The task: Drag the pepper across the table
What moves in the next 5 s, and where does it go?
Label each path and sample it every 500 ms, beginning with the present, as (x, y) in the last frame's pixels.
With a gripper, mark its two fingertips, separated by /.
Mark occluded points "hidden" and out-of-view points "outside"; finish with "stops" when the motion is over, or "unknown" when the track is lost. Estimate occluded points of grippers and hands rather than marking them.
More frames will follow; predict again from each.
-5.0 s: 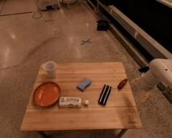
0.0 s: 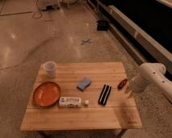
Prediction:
robot gripper: (126, 93)/(128, 97) (125, 92)/(128, 97) (124, 91)/(128, 96) (124, 91)/(127, 95) (123, 90)/(127, 94) (123, 90)/(127, 93) (122, 89)/(127, 92) (122, 88)/(126, 92) (121, 88)/(126, 91) (120, 87)/(126, 90) (120, 86)/(125, 89)

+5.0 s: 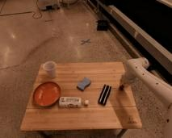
red pepper: (124, 85) (123, 85) (122, 86) (122, 87) (121, 87) (120, 88) (120, 89) (119, 90) (118, 90) (118, 91) (117, 92)
robot gripper: (120, 86)/(125, 89) (119, 87)/(125, 90) (118, 88)/(124, 91) (118, 89)/(123, 92) (117, 89)/(123, 92) (116, 90)/(122, 93) (116, 91)/(121, 94) (115, 91)/(121, 95) (114, 92)/(120, 96) (113, 93)/(119, 97) (113, 93)/(119, 97)

